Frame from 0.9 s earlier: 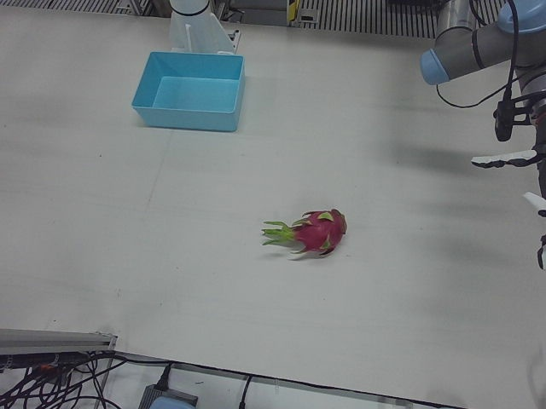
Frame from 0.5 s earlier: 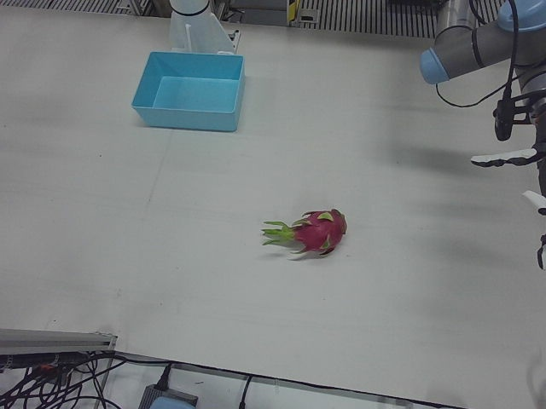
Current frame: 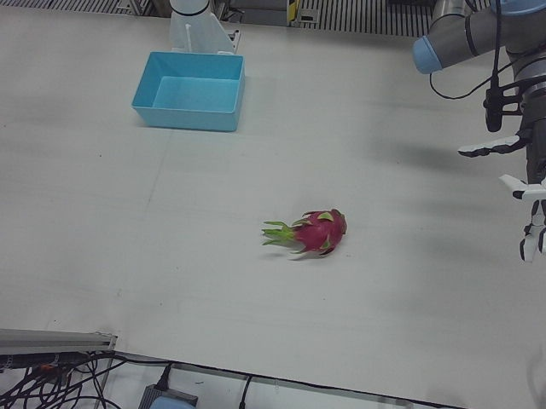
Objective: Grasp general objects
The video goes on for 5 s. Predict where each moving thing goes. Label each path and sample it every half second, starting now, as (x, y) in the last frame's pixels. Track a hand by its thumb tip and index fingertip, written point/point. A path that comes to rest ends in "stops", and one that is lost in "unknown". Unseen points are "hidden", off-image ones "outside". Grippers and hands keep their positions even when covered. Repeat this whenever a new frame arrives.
pink dragon fruit: (312, 233) (312, 233) (312, 233) (312, 233) (312, 232) (312, 232) (312, 231) (314, 228) (317, 226) (310, 213) (275, 175)
five-fingered robot hand: (459, 151)/(500, 177) (408, 175)/(419, 201) (357, 198)/(338, 224) (329, 206)/(304, 236) (311, 210)/(285, 244) (315, 213)/(291, 246) (318, 215)/(297, 248) (320, 214)/(300, 246) (322, 213)/(304, 244) (317, 206)/(301, 235) (283, 174)/(264, 195)

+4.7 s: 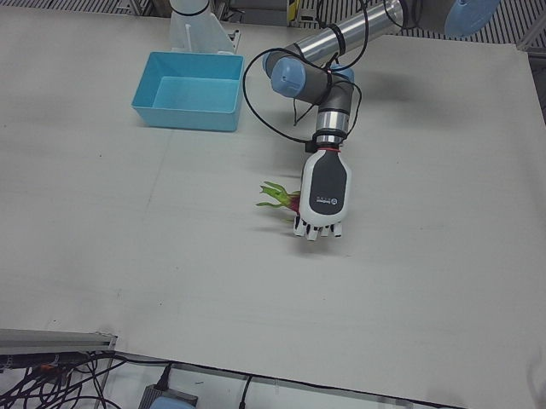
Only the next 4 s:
pink dragon fruit: (308, 207) (252, 152) (195, 97) (162, 66) (161, 70) (161, 73) (162, 76) (164, 77) (167, 79)
five-fingered robot hand: (316, 204)/(299, 231) (260, 153)/(239, 171) (204, 102)/(179, 110) (169, 70)/(139, 70) (164, 64)/(129, 56) (159, 58)/(119, 43) (188, 81)/(147, 76) (241, 125)/(202, 143) (293, 169)/(256, 209)

